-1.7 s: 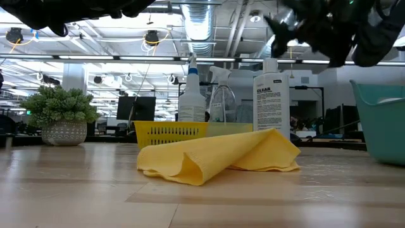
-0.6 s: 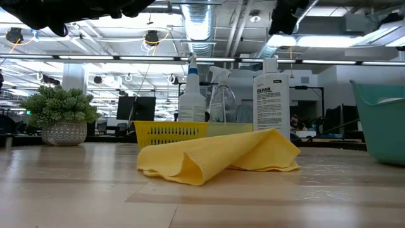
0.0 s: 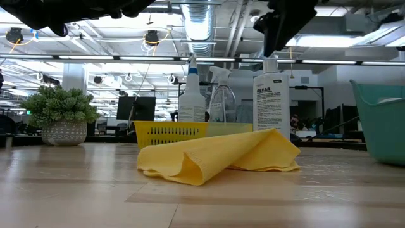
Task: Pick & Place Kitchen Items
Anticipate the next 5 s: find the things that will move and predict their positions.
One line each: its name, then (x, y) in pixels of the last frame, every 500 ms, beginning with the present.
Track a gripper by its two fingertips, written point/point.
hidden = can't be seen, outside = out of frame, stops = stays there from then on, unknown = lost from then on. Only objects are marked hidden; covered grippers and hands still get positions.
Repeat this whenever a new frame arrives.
white bottle labeled CLEAR: (271, 108) (271, 108) (271, 108) (271, 108) (269, 106) (261, 93) (247, 82) (232, 73) (223, 71) (213, 76) (213, 88)
robot's right gripper: (276, 50)/(266, 55) (265, 54)/(257, 59) (272, 65)/(264, 72) (270, 66)/(264, 71) (266, 65)/(262, 69) (263, 49)/(259, 54) (248, 44)/(247, 48) (239, 39)/(242, 44) (233, 40)/(236, 45) (220, 46)/(224, 51) (211, 58)/(215, 61)

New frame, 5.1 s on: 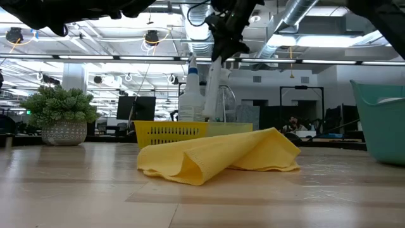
white bottle labeled CLEAR: (213, 90) (213, 96) (213, 104) (215, 111) (212, 111) (213, 112) (213, 113) (214, 113) (216, 115) stops
robot's right gripper: (212, 61)/(216, 64) (213, 67)/(217, 69) (210, 74)/(213, 76) (211, 80)/(214, 81) (209, 79)/(211, 80) (210, 79)/(212, 81) (210, 79)/(211, 80) (211, 79)/(212, 81) (214, 80)/(213, 81) (216, 84)/(215, 85) (215, 83)/(214, 84)

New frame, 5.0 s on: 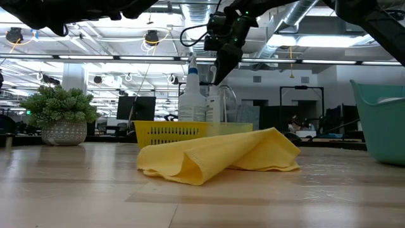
robot's left gripper: outside outside outside (161, 2)/outside (162, 7)/(155, 4) (162, 8)/(155, 3) (162, 5)/outside outside outside outside outside
robot's right gripper: (215, 83)/(214, 84) (213, 81)/(211, 83) (206, 65)/(206, 65) (206, 52)/(206, 52) outside outside outside outside outside outside outside

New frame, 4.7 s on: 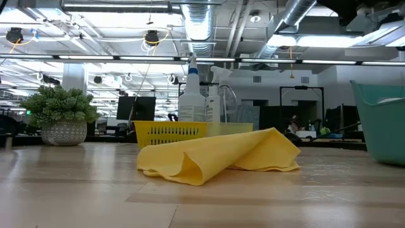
yellow cloth: (218, 156) (218, 156) (218, 156) (218, 157) (219, 157) (218, 155) (218, 134) (214, 91) (175, 82) (173, 23) (197, 1)
robot's left gripper: outside (271, 6)/(253, 1) (247, 76)/(226, 71) (233, 134)/(211, 137) (231, 150)/(209, 155) (223, 153)/(216, 155) (221, 119)/(221, 119) (221, 75)/(221, 75) (177, 71)/(177, 71) (172, 10)/(172, 10) outside

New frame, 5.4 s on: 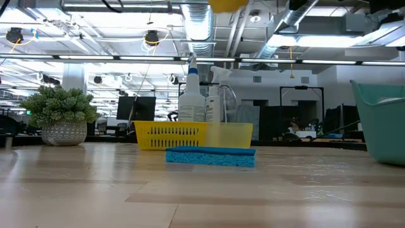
yellow cloth: (229, 0) (235, 3) (239, 0) (239, 2) (240, 3) (238, 5) (238, 6) (237, 8) (247, 19) (251, 27) (248, 31)
robot's left gripper: outside outside outside outside outside outside outside outside (197, 9)/(203, 15) (164, 9)/(162, 9) outside

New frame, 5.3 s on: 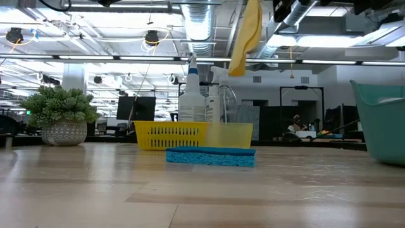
yellow cloth: (247, 33) (249, 34) (280, 27) (314, 18) (342, 26) (370, 35) (377, 45) (384, 59) (395, 91) (401, 96) (403, 98)

